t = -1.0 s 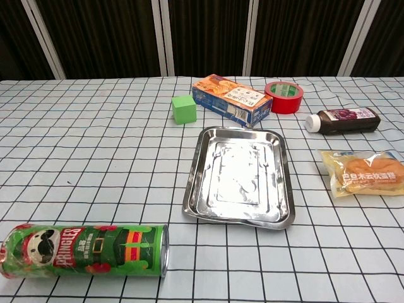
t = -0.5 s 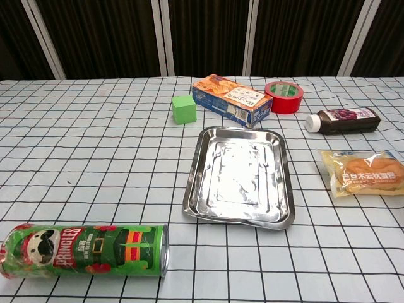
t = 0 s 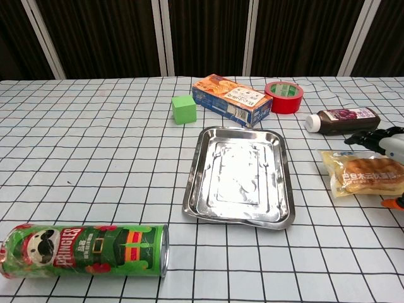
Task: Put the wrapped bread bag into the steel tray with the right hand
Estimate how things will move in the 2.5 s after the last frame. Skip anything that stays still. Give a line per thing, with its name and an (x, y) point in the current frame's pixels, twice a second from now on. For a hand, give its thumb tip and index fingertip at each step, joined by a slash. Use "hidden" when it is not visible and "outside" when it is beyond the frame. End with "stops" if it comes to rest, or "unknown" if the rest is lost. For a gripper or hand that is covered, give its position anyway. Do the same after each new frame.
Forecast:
wrapped bread bag: (365, 174) (371, 174) (346, 162) (259, 152) (246, 162) (246, 163)
right robot hand: (383, 203)/(345, 142) (365, 184)/(352, 151) (338, 169)/(324, 134) (252, 160)/(238, 129) (252, 165)/(218, 114) (338, 157)/(302, 87)

